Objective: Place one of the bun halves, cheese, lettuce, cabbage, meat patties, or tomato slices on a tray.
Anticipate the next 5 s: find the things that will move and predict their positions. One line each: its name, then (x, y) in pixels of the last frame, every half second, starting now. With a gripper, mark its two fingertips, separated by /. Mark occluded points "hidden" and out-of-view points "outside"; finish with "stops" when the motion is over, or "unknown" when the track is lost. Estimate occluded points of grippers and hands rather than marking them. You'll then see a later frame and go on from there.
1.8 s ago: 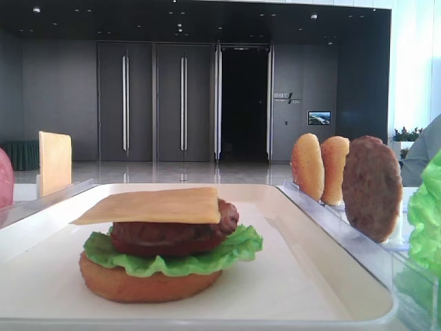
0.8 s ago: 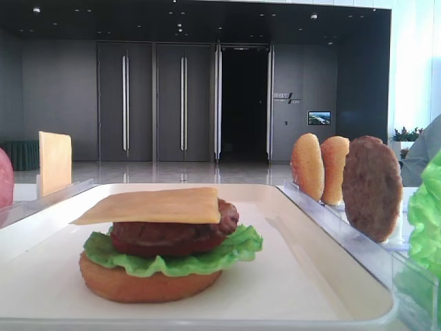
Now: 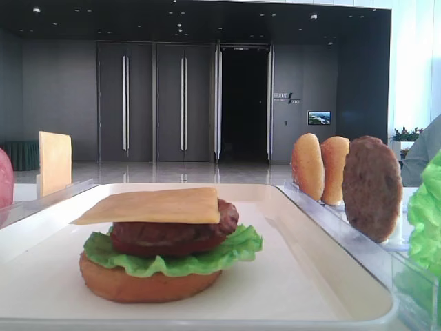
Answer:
robot's right gripper: outside outside outside outside (420, 41)/outside (294, 48)/(341, 53) (268, 80)/(314, 85) (274, 96)/(318, 98) (272, 114)/(315, 115) (273, 127)/(314, 129) (275, 141)/(316, 141)

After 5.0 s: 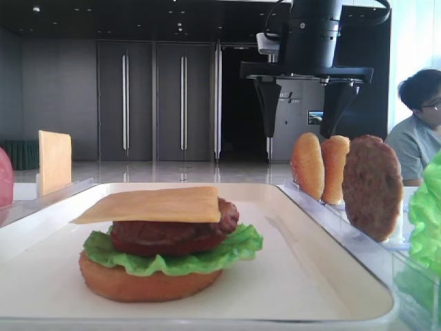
sesame top bun half: (307, 168) (307, 168) (307, 168) (307, 168) (307, 167) (303, 139) (296, 100) (304, 66) (368, 27) (413, 5) (380, 2)
robot's right gripper: (276, 141)/(316, 141) (271, 150)/(312, 151) (281, 153)/(312, 152) (295, 153)/(312, 151) (295, 153)/(310, 152) (289, 124)/(302, 124) (285, 69)/(297, 69) (286, 50)/(298, 52) outside outside outside

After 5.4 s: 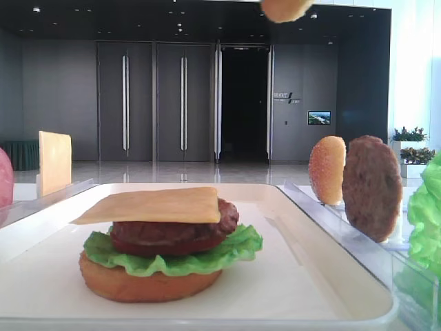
sesame top bun half: (287, 1) (173, 3) (186, 20) (178, 43) (158, 82) (138, 101) (131, 124) (131, 137) (127, 136) (119, 137) (117, 142)
robot's right gripper: outside outside outside (199, 14)/(206, 35) (161, 47)/(171, 67) (162, 59)/(173, 78) (144, 83)/(156, 102) (144, 92)/(157, 111) (139, 83)/(151, 102) (135, 99)/(147, 118) (132, 96)/(144, 116)

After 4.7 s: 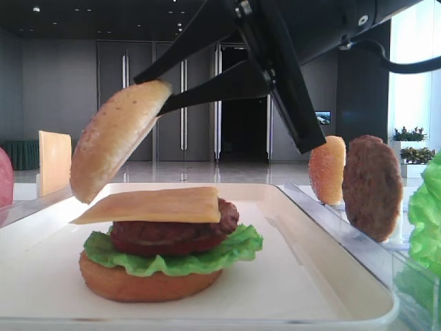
sesame top bun half: (117, 139) (118, 144) (123, 150) (124, 151) (123, 151) (123, 151) (123, 151) (122, 156) (127, 161) (138, 170) (151, 183)
robot's right gripper: (133, 96)/(145, 115) (134, 100)/(146, 119) (138, 105)/(150, 123) (138, 107)/(150, 126) (138, 107)/(150, 126) (136, 106)/(149, 124) (136, 106)/(149, 124) (131, 97)/(154, 132) (138, 101)/(163, 138) (152, 121)/(183, 157) (156, 127)/(209, 180)

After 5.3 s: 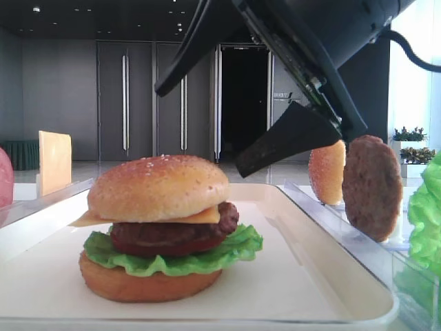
robot's right gripper: (165, 112)/(223, 166) (179, 31)/(237, 89) outside/(336, 12) outside outside outside stops

